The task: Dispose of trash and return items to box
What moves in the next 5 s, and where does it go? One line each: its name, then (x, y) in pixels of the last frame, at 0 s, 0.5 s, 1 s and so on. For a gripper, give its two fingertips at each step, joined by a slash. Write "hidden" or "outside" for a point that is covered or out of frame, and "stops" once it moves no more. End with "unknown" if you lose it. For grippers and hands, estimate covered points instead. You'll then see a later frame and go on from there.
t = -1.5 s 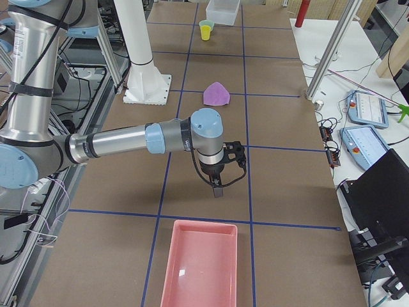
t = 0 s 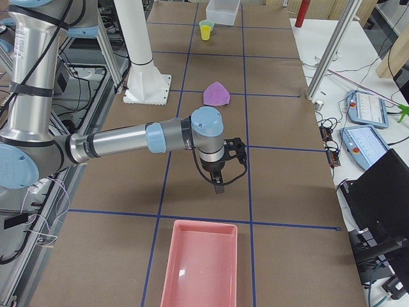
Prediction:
yellow cup: (205, 33) (205, 33) (205, 33) (205, 33) (205, 33) (205, 33) (205, 33) (205, 33) (208, 25) (213, 12) (218, 1)
robot's left gripper: outside outside (219, 1)/(216, 6) (218, 14)/(215, 19) (212, 19)/(209, 24) (210, 22)/(207, 26) (208, 26)/(207, 26) (207, 27)/(206, 27) (205, 23)/(205, 23) (211, 10)/(211, 10) outside
robot's right gripper: (214, 170)/(220, 191) (216, 167)/(222, 187) (218, 162)/(224, 182) stops

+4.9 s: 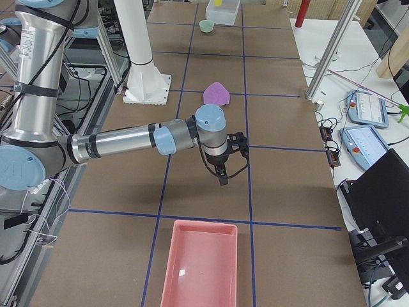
yellow cup: (218, 1) (218, 1) (217, 2) (217, 7) (217, 10) (216, 11) (216, 11) (216, 12) (216, 12) (216, 12) hidden
robot's left gripper: outside outside outside outside (217, 4)/(217, 4) (216, 5)/(216, 5) (220, 2)/(217, 6) outside/(222, 2) outside/(220, 1) (220, 12)/(214, 16) (217, 19)/(211, 23)

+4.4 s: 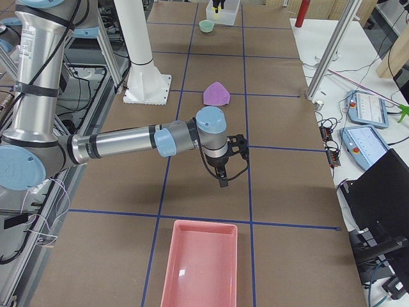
pale green bowl: (206, 26) (206, 26) (206, 26) (206, 27) (204, 28) (205, 26) (211, 17) (214, 12) hidden hidden hidden
robot's left gripper: (221, 9)/(215, 13) (218, 18)/(212, 22) (216, 20)/(209, 23) (213, 23)/(206, 25) (210, 26)/(209, 26) (209, 23)/(208, 23) (214, 12)/(214, 12) (220, 2)/(220, 2) outside outside outside

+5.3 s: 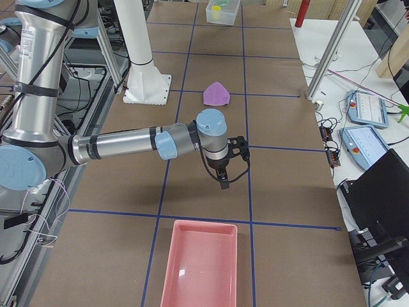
robot's right gripper: (219, 167)/(225, 187) (219, 167)/(225, 187) (219, 167)/(225, 186) (222, 161)/(226, 180) (233, 133)/(234, 151) (230, 105)/(229, 118) (215, 84)/(214, 94) (213, 80)/(212, 90) (213, 84)/(213, 90) (215, 85)/(215, 85) (216, 82)/(216, 82)

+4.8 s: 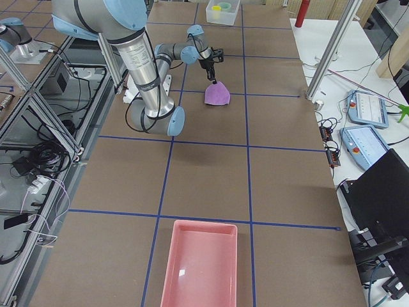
purple cloth: (217, 94) (224, 97) (230, 99) (234, 113) (234, 157) (233, 201) (224, 226) (213, 247) (204, 255) (197, 254) (197, 257)
robot's left gripper: outside outside outside outside/(216, 0) stops
robot's right gripper: (215, 84)/(215, 84) (219, 78)/(219, 78) (229, 84)/(229, 84) (240, 95)/(240, 95) (245, 126)/(245, 126) (240, 183)/(240, 183) (221, 241)/(221, 242) (203, 252)/(203, 252) (204, 241)/(204, 241) (196, 244)/(196, 244) (205, 221)/(208, 241)

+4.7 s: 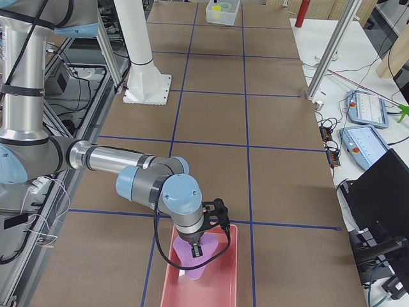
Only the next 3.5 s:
purple cloth: (195, 254) (198, 259) (201, 262) stops
robot's right gripper: (196, 241)/(197, 245) (212, 205)/(215, 228) (221, 177)/(221, 199) (211, 188)/(210, 210) (211, 188)/(211, 210) (209, 180)/(212, 200) (207, 179)/(210, 199) (208, 176)/(212, 196)

